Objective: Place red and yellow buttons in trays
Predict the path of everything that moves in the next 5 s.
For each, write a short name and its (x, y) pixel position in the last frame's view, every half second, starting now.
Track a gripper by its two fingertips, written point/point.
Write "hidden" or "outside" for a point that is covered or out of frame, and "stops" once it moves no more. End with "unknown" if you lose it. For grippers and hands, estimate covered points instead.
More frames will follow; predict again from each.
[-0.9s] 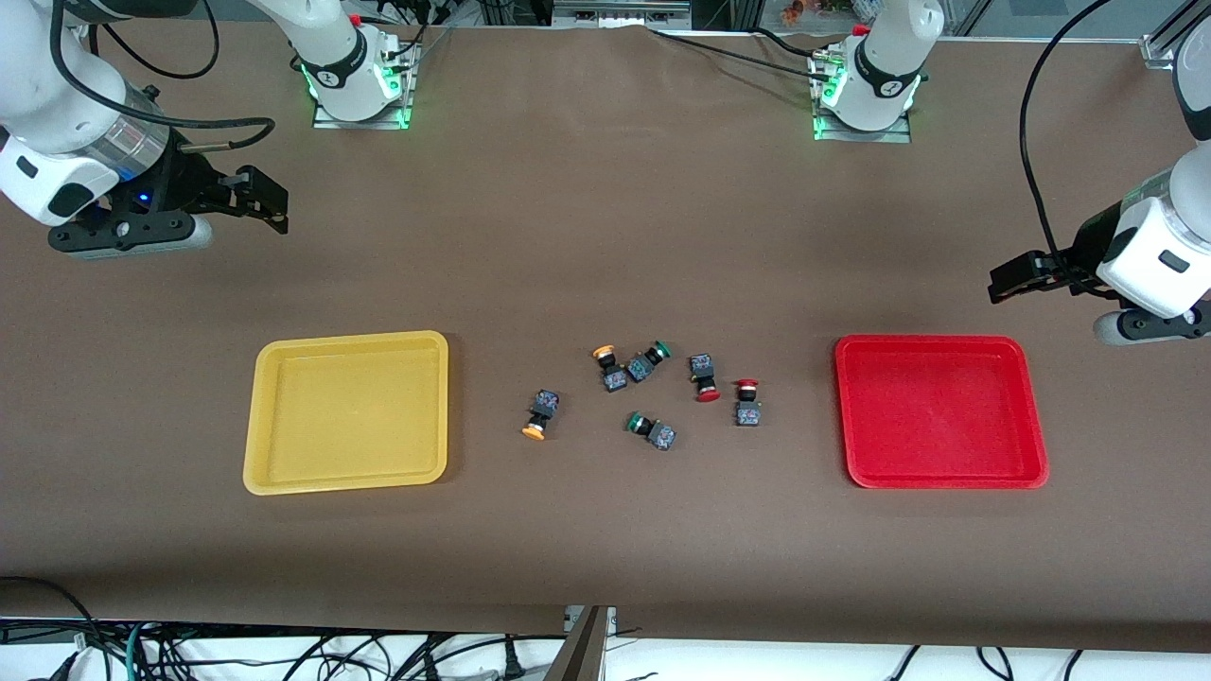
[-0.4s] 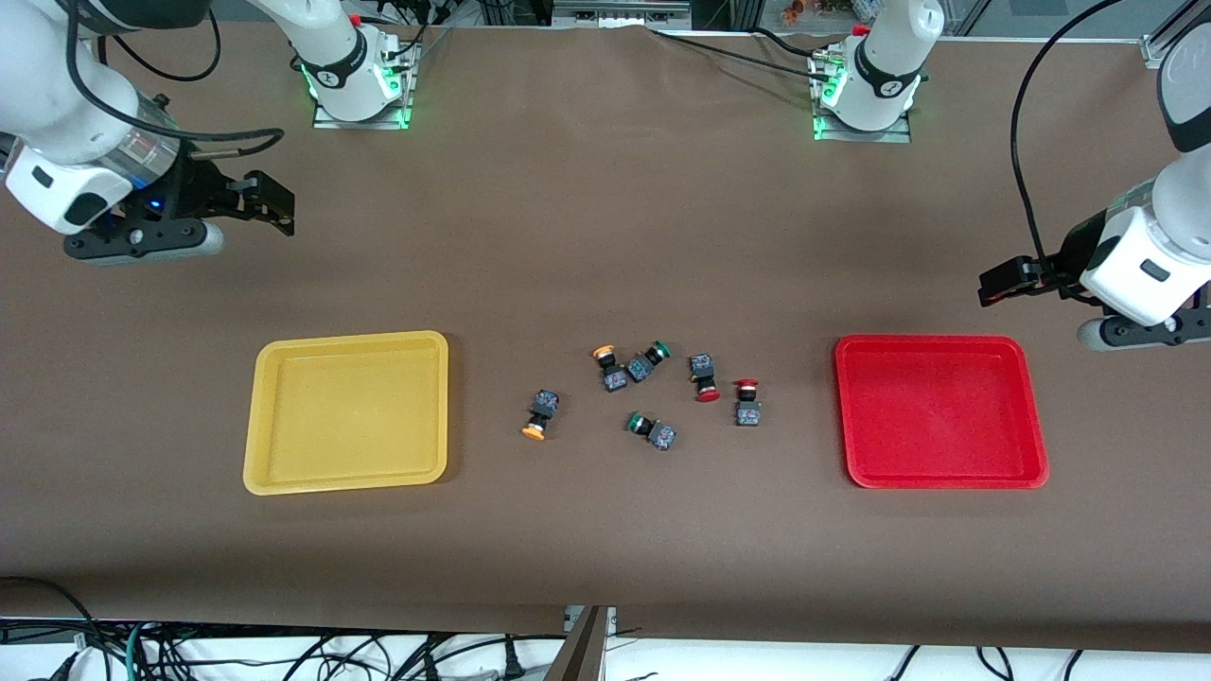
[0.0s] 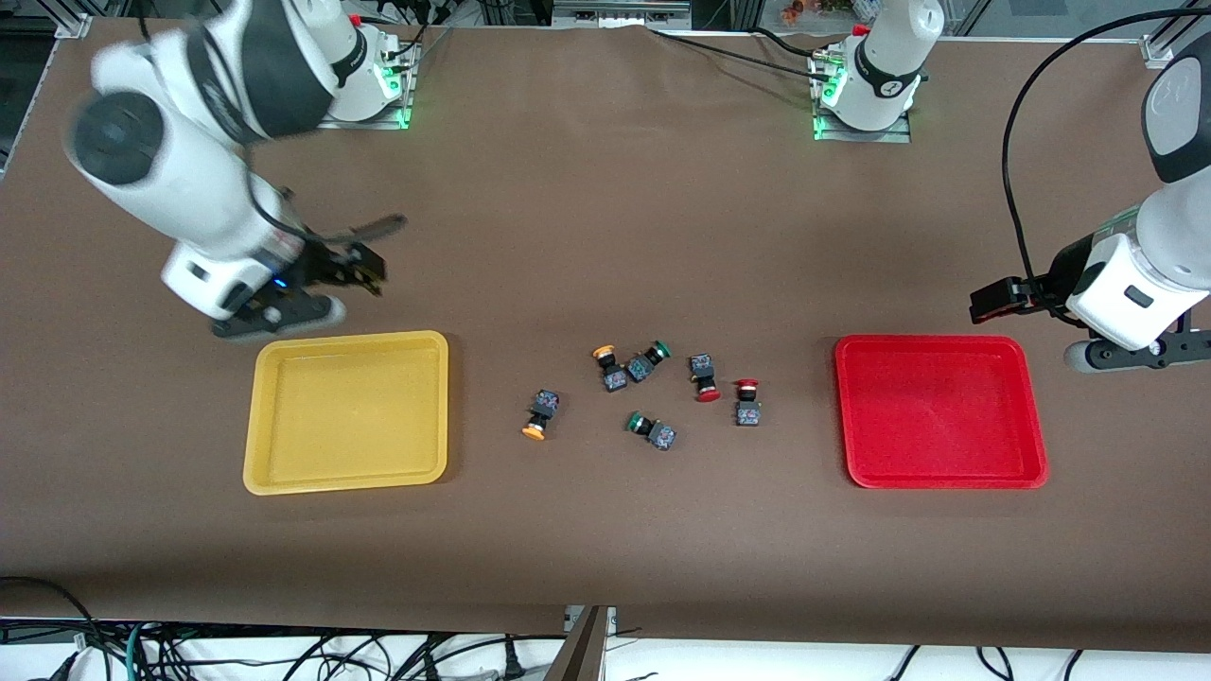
yellow push button: (541, 414) (541, 414) (541, 414) (534, 413) (526, 412) hidden hidden (360, 411) (360, 411) (360, 411) hidden
yellow push button: (611, 367) (611, 367) (611, 367) (611, 367) (611, 367) (611, 367) (611, 367) (611, 367) (610, 367) (597, 373) (481, 402)
red push button: (747, 401) (747, 401) (747, 401) (747, 401) (747, 401) (747, 401) (747, 401) (773, 399) (898, 398) (958, 382) (968, 381)
robot's left gripper: (974, 315)/(1045, 308) (957, 318)/(1029, 313) (942, 322)/(1012, 318) (812, 387)/(870, 387) (742, 434)/(793, 431) (742, 436)/(792, 433) (730, 422)/(771, 420) (759, 419)/(781, 417) (882, 412)/(904, 414) (938, 393)/(959, 397) (947, 396)/(976, 402)
robot's right gripper: (305, 302)/(371, 290) (470, 388)/(522, 390) (511, 408)/(556, 415) (527, 410)/(556, 415) (452, 408)/(475, 409) (350, 404)/(386, 400) (472, 371)/(524, 369) (566, 358)/(614, 356) (579, 359)/(624, 358) (584, 372)/(604, 372) (476, 400)/(499, 397)

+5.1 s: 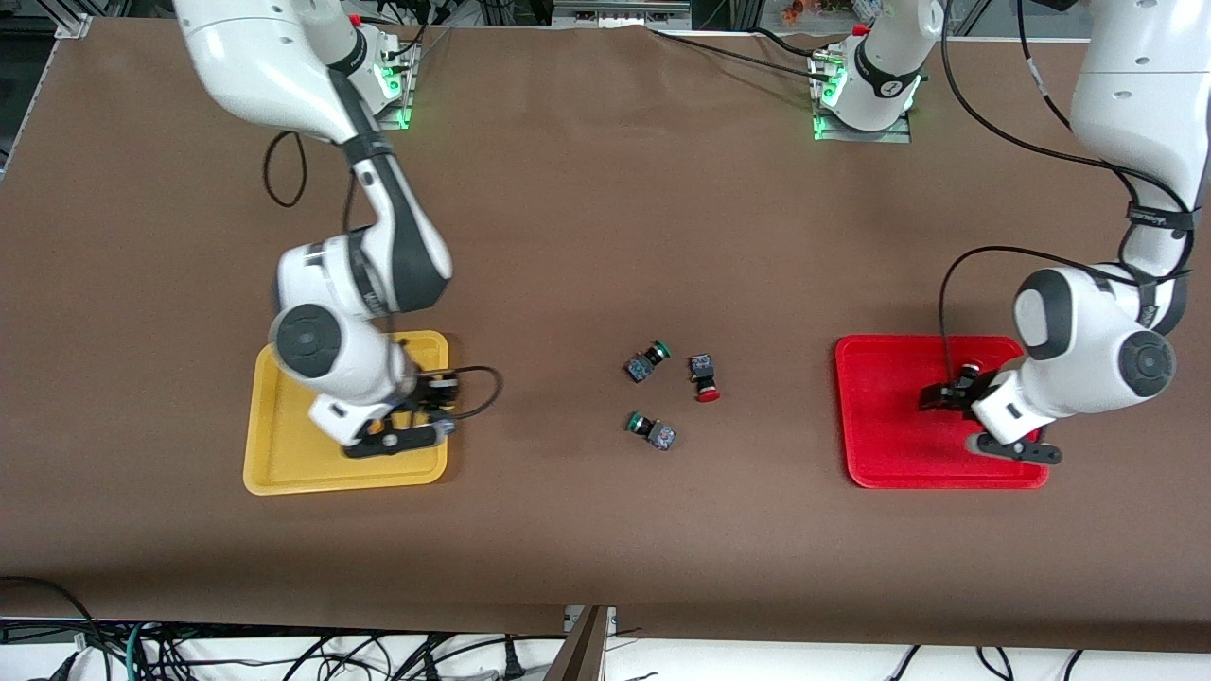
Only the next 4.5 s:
yellow push button: (435, 412) (393, 416) stops
red push button: (704, 376) (704, 376) (718, 381) (733, 386) (752, 390) (811, 394) (869, 399) stops
robot's left gripper: (923, 406)/(962, 413) (757, 397)/(806, 397) (691, 389)/(739, 386) (689, 387)/(714, 384) (760, 403)/(779, 403) (886, 409)/(905, 411) (863, 404)/(892, 408) (901, 421)/(955, 426) (962, 304)/(1032, 301) (995, 246)/(1069, 240)
robot's right gripper: (421, 404)/(444, 400) (366, 405)/(394, 403) (377, 394)/(431, 392) (251, 268)/(320, 265) (176, 219)/(247, 215) (181, 233)/(253, 228) (182, 234)/(253, 229) (178, 238)/(251, 232) stops

